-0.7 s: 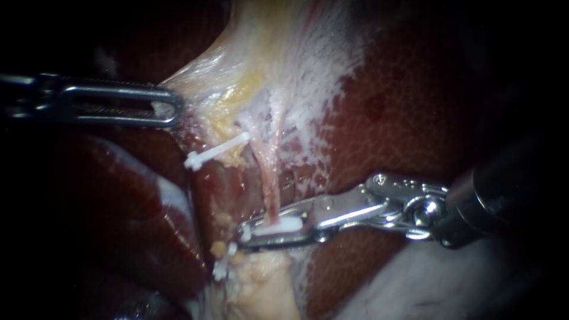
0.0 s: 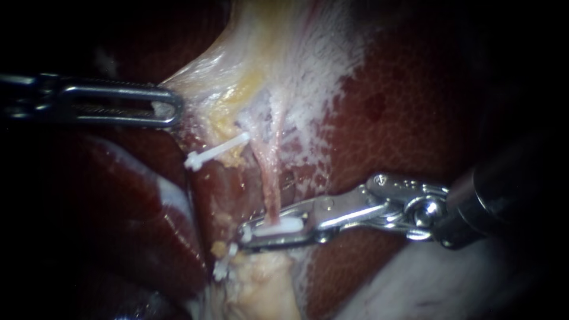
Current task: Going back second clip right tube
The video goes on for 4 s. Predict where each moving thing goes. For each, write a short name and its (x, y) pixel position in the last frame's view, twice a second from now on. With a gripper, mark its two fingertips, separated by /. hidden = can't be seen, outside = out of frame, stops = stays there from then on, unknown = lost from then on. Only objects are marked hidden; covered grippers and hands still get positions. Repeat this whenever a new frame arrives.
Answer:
pale gallbladder with tubes: (251, 87) (250, 88) (250, 89) (250, 89) (250, 90) (256, 91) (261, 92) (266, 93) (269, 93)
left gripper: (182, 104)/(180, 116) (182, 106)/(180, 117) (182, 107)/(180, 119) (182, 108)/(180, 120) (183, 108)/(181, 120) (207, 114)/(205, 125) (224, 121)/(221, 132) (237, 129)/(234, 139) (244, 133)/(242, 143)
right gripper: (241, 228)/(244, 244) (244, 208)/(249, 253) (262, 197)/(267, 254) (302, 175)/(307, 236) (337, 155)/(342, 218) (347, 155)/(353, 218) stops

